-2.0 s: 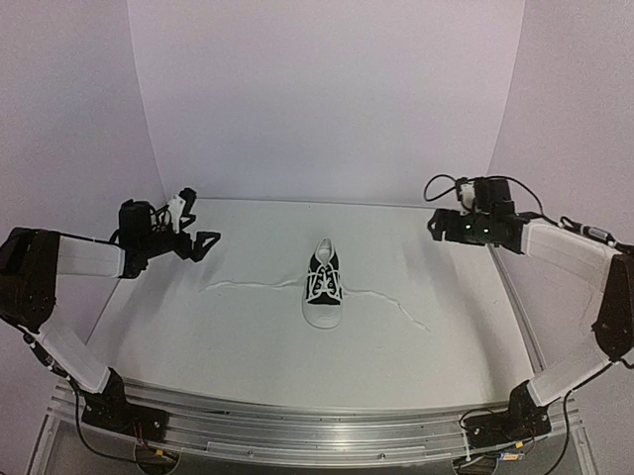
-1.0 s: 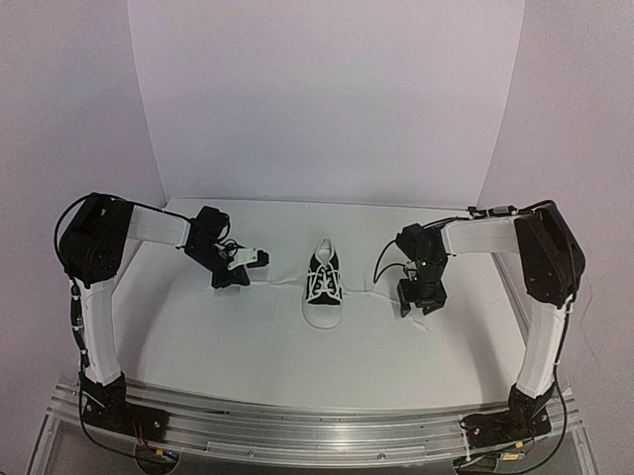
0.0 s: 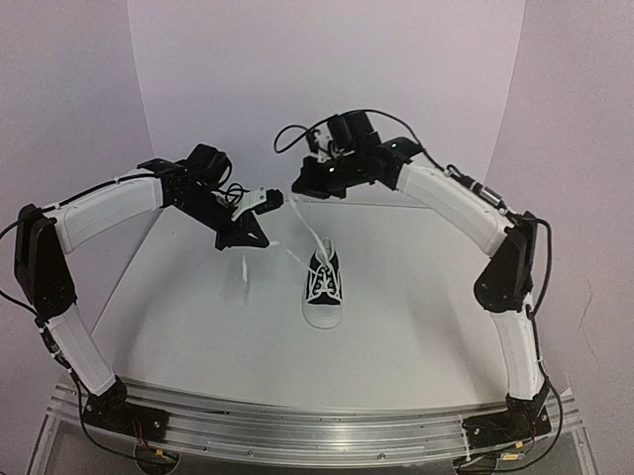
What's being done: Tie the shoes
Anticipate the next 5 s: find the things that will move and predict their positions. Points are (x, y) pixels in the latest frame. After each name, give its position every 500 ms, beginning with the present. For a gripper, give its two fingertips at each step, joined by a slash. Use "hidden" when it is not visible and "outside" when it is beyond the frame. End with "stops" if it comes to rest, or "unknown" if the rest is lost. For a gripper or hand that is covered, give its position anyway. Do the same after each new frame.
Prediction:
white shoelace: (305, 262) (298, 280) (298, 280) (295, 282) (295, 283) (297, 286) (300, 291) stops
robot's left gripper: (267, 245)/(267, 245) (265, 255)/(265, 255) (261, 243)/(261, 243) (252, 253)/(252, 253) (252, 257)/(252, 257) (257, 281)/(257, 281) (267, 298)/(264, 315) (297, 244)/(299, 256) (321, 254)/(322, 266) (321, 267)/(322, 271) (323, 262)/(323, 262)
robot's right gripper: (296, 189)/(296, 189) (265, 261)/(289, 264) (302, 261)/(322, 255) (264, 325)/(275, 303) (270, 314)/(274, 306) (282, 305)/(282, 305) (315, 297)/(316, 297) (325, 311)/(326, 311) (325, 303)/(325, 303) (329, 303)/(329, 303) (326, 282)/(326, 282)

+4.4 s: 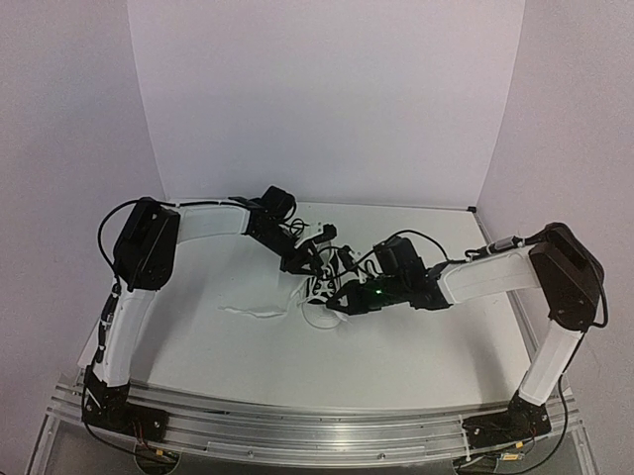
white shoelace: (300, 294) (300, 293) (300, 290) (298, 287) (295, 285) (295, 283) (295, 283) (296, 282) (298, 276) stops
robot's left gripper: (321, 266)/(322, 274) (323, 263)/(323, 263) (320, 261)/(320, 261) (320, 259)/(320, 259) (316, 264)/(316, 264) (307, 239)/(312, 245) (304, 244)/(308, 250) (311, 253)/(313, 260) (308, 252)/(308, 252) (309, 249)/(309, 249) (311, 247)/(311, 247)
robot's right gripper: (328, 304)/(328, 304) (330, 293)/(330, 293) (322, 269)/(322, 269) (320, 266)/(320, 267) (313, 266)/(313, 266) (315, 262)/(315, 263) (315, 262)/(316, 262) (315, 259)/(315, 259) (312, 255)/(321, 260) (313, 282)/(332, 277) (233, 322)/(240, 292)

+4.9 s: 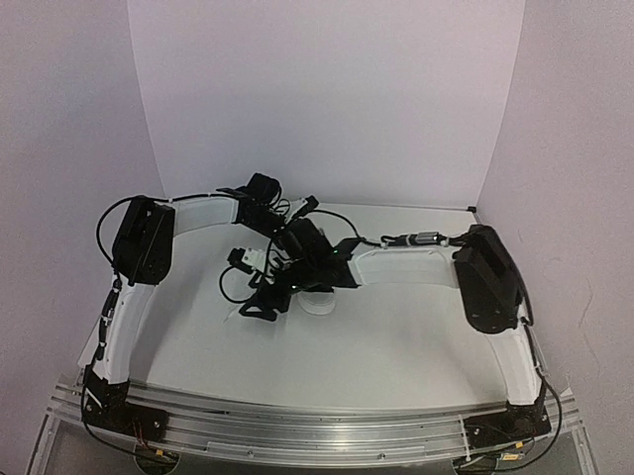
white shoelace: (298, 275) (298, 276) (299, 276) (307, 270) (320, 264) (327, 264) (322, 268) (317, 269) (319, 268) (320, 270) (321, 273)
robot's left gripper: (311, 247)/(311, 247) (309, 250)/(309, 250) (310, 249)/(310, 249) (307, 244)/(307, 244) (300, 236)/(300, 236) (256, 217)/(256, 217) (218, 254)/(218, 254) (230, 225)/(230, 225) (241, 206)/(241, 206) stops
robot's right gripper: (244, 312)/(253, 285) (222, 327)/(230, 300) (238, 316)/(238, 315) (269, 292)/(269, 292) (375, 241)/(375, 241) (458, 261)/(459, 261) (449, 272)/(450, 273) (430, 278)/(443, 290) (328, 224)/(344, 216) (284, 258)/(291, 250) (290, 258)/(290, 257)

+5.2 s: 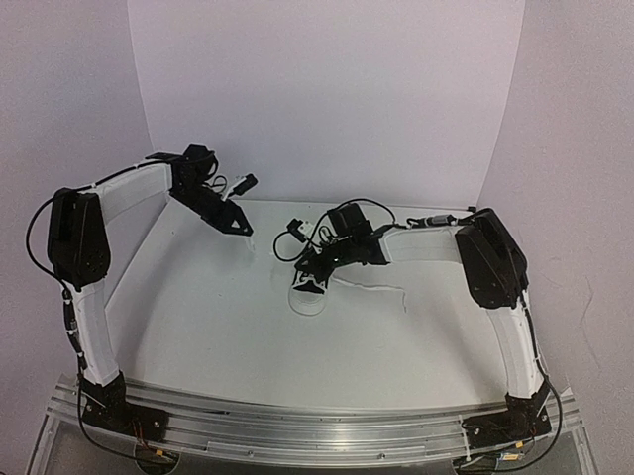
white shoelace: (321, 274) (320, 278) (320, 278) (321, 276) (321, 276) (321, 276) (321, 276) (321, 276) (315, 266) (308, 265) (305, 267)
robot's left gripper: (246, 231)/(252, 234) (285, 233)/(286, 243) (301, 257)/(306, 269) (309, 253)/(313, 259) (313, 254)/(313, 254) (312, 254)/(312, 254) (312, 259)/(312, 259) (311, 263)/(311, 263) (313, 265)/(313, 265) stops
robot's right gripper: (298, 266)/(298, 266) (307, 251)/(307, 251) (310, 250)/(310, 250) (308, 243)/(308, 243) (306, 241)/(307, 242) (346, 241)/(376, 249) (393, 306)/(418, 308) (402, 302)/(406, 303) (384, 249)/(385, 249) (281, 200)/(281, 200) (277, 214)/(292, 225)

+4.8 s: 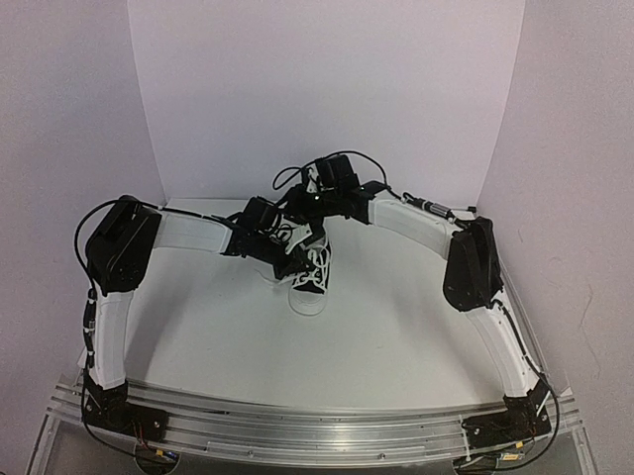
white shoelace: (306, 265) (304, 269) (304, 269) (304, 269) (304, 269) (303, 270) (301, 271) (300, 271) (302, 272) (304, 278) (304, 279)
robot's left gripper: (314, 268)/(314, 268) (313, 270)/(313, 270) (313, 270)/(313, 270) (312, 269)/(312, 269) (313, 267)/(313, 267) (310, 263)/(314, 273) (283, 221)/(285, 238) (291, 257)/(292, 268) (283, 272)/(283, 272) (303, 299)/(303, 305) (300, 271)/(302, 286)
robot's right gripper: (274, 210)/(285, 217) (305, 183)/(320, 196) (331, 243)/(346, 251) (307, 245)/(318, 249) (304, 248)/(311, 251) (310, 251)/(310, 251) (310, 258)/(310, 258) (308, 253)/(309, 253) (308, 249)/(308, 249) (307, 244)/(307, 244) (308, 243)/(309, 243)

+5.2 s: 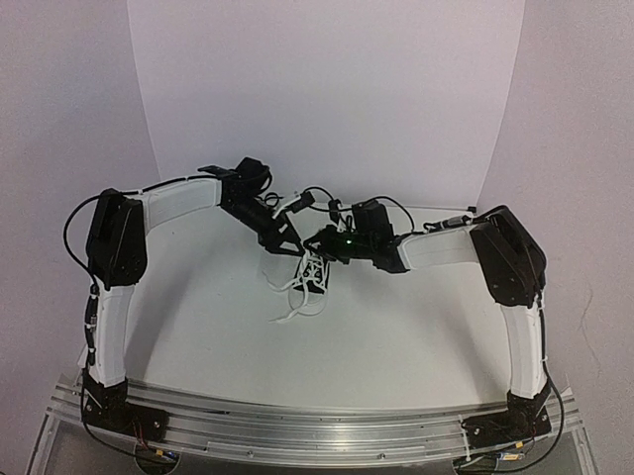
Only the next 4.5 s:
robot's left gripper: (299, 243)/(303, 254) (305, 242)/(311, 248) (302, 263)/(307, 268) (306, 250)/(311, 254) (310, 251)/(310, 251) (305, 253)/(305, 253) (305, 253)/(305, 253) (303, 254)/(303, 254) (299, 265)/(299, 265) (286, 270)/(294, 268)
robot's right gripper: (305, 245)/(305, 245) (306, 246)/(306, 246) (304, 239)/(305, 240) (304, 240)/(305, 240) (304, 238)/(305, 238) (304, 254)/(320, 256) (295, 294)/(308, 290) (305, 290)/(305, 290) (327, 273)/(327, 273) (323, 269)/(323, 269)

